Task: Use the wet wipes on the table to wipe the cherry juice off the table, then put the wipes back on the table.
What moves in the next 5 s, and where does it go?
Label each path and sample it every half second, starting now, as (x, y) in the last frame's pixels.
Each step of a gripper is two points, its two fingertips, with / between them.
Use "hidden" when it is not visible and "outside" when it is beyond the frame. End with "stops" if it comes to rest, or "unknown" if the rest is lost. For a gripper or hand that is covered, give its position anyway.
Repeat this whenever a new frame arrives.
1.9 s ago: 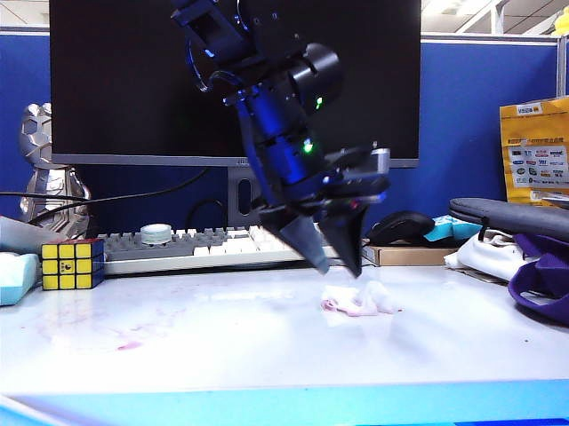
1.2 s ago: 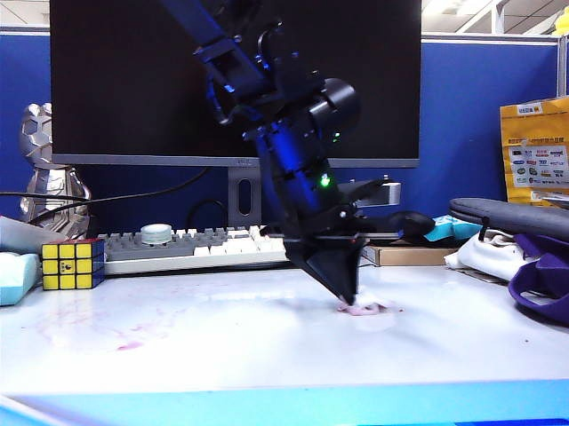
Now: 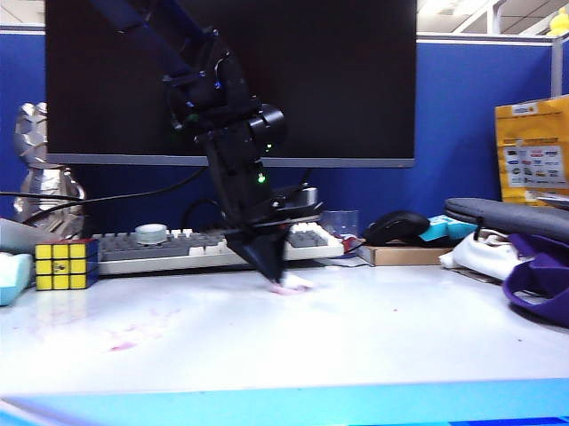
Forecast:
white wet wipe with pink stains: (290, 285) (159, 283) (217, 290) (114, 286) (114, 201) (131, 177) (97, 292) (98, 311) (134, 329) (169, 347) (207, 328)
robot's left gripper: (273, 288)/(275, 288) (141, 289)/(143, 290) (201, 289)/(203, 290) (103, 282)/(106, 282) (103, 198)/(106, 198) (125, 190)/(128, 190) (87, 290)/(90, 290) (63, 314)/(66, 314) (36, 335)/(39, 334) (140, 354)/(143, 354) (106, 334)/(109, 333)

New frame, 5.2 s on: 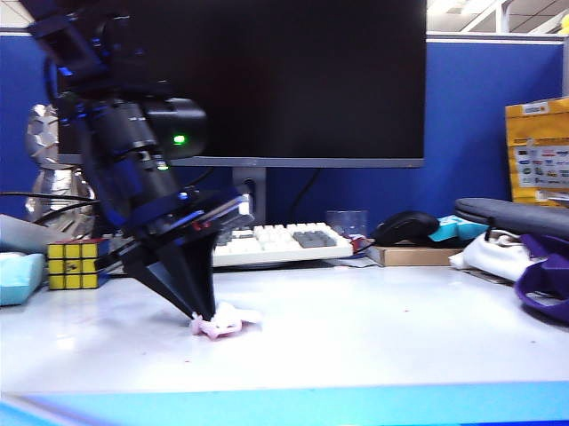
white wet wipe with pink stains: (223, 320) (132, 304) (179, 333) (132, 339) (109, 339) (98, 331) (95, 311) (70, 308) (71, 308) (137, 285) (186, 280)
robot's left gripper: (196, 329)/(199, 329) (108, 305)/(110, 306) (134, 343)/(137, 343) (67, 340)/(70, 340) (197, 349)/(200, 347) (76, 333)/(79, 334) (72, 308)/(74, 309) (78, 314)/(80, 314) outside (129, 282)/(132, 282) (134, 298)/(137, 298)

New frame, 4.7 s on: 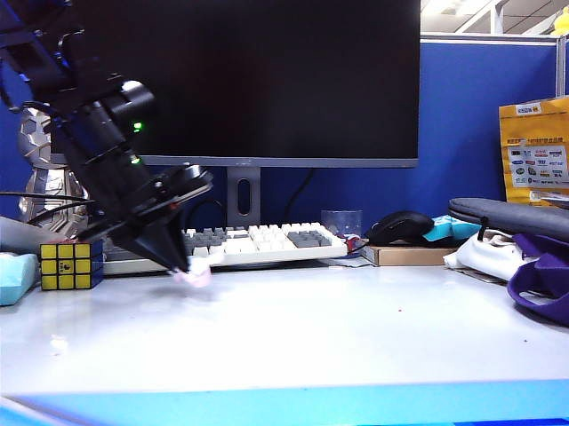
white wet wipe with pink stains: (196, 272) (178, 288) (160, 305) (151, 315) (165, 303) (101, 321) (70, 327) (67, 327) (60, 337) (76, 376) (82, 382)
robot's left gripper: (184, 277)/(187, 276) (98, 299)/(101, 299) (199, 327)/(202, 326) (103, 313)/(106, 314) (214, 308)/(217, 307) (131, 331)/(133, 332) (51, 316)/(55, 318) (91, 304)/(93, 305) (69, 325)/(71, 326) (87, 366)/(89, 366) (126, 352)/(128, 352)

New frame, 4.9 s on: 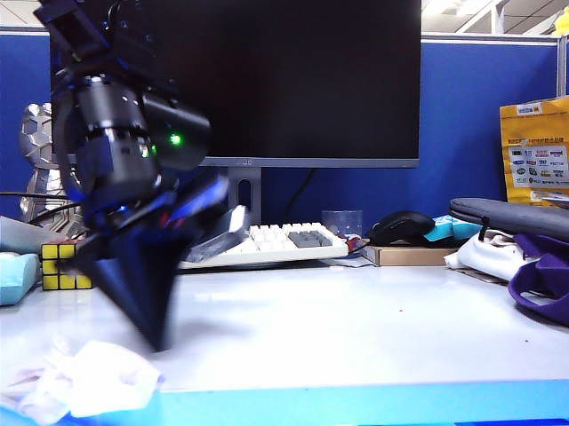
white wet wipe with pink stains: (82, 382) (82, 382) (82, 382) (81, 382) (80, 385) (71, 365) (192, 333) (136, 332) (82, 331) (80, 325) (127, 325)
robot's left gripper: (151, 350)/(153, 349) (107, 276)/(120, 275) (80, 270)/(101, 258) (49, 343)/(76, 337) (79, 374)/(95, 374) (60, 363)/(61, 364) (224, 325)/(226, 324) (78, 332)/(80, 333) (179, 354)/(181, 353) (75, 330)/(76, 331) (231, 336)/(234, 335)

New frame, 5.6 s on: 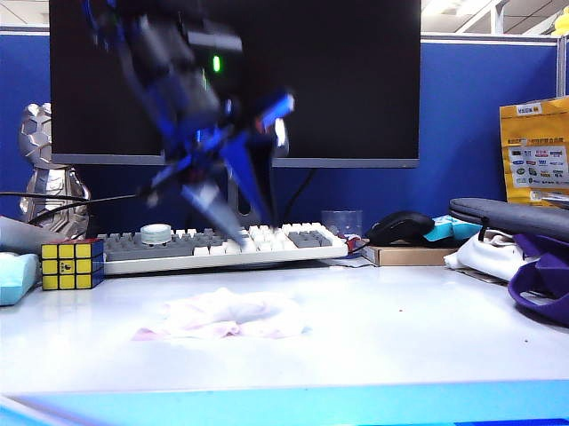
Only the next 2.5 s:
robot's left gripper: (240, 252)/(273, 234) (209, 86)/(211, 85) outside outside outside outside

